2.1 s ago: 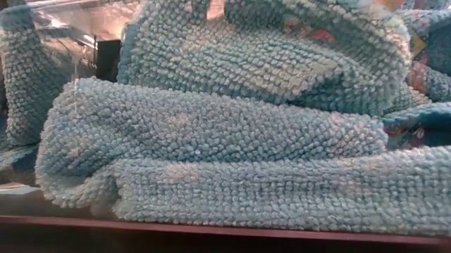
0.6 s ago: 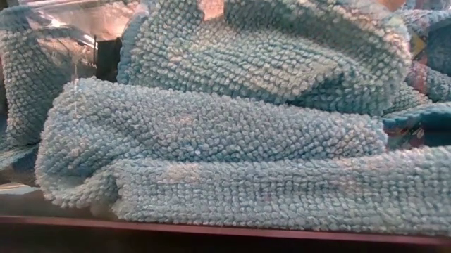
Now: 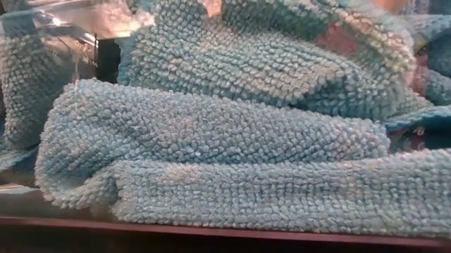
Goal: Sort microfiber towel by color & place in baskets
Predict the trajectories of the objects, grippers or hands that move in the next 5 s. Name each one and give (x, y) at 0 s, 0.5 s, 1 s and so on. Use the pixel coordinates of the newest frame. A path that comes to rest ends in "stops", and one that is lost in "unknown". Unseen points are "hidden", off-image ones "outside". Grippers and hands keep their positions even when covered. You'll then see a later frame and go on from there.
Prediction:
clear plastic basket of blue towels: (226, 117) (229, 125) (233, 122) (236, 118) (236, 118) (236, 122) (236, 126) (247, 112) stops

